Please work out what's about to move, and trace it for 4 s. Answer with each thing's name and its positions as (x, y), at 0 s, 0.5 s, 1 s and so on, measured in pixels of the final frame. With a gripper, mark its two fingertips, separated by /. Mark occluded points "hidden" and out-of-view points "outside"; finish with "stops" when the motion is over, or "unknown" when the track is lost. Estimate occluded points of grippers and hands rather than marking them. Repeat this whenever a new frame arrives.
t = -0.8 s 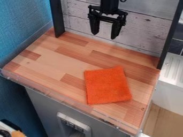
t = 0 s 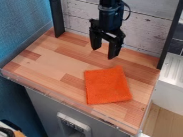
orange folded cloth: (107, 86) (107, 86) (107, 86) (107, 86) (107, 86) (107, 86) (113, 84) (119, 83) (119, 83)
black robot gripper: (95, 50)/(111, 59) (98, 59)/(109, 68) (101, 69)/(107, 76) (103, 79)/(105, 83) (105, 83)/(107, 85) (106, 84)/(108, 86) (113, 81)/(116, 83) (119, 82)/(122, 83) (116, 84)/(118, 85)

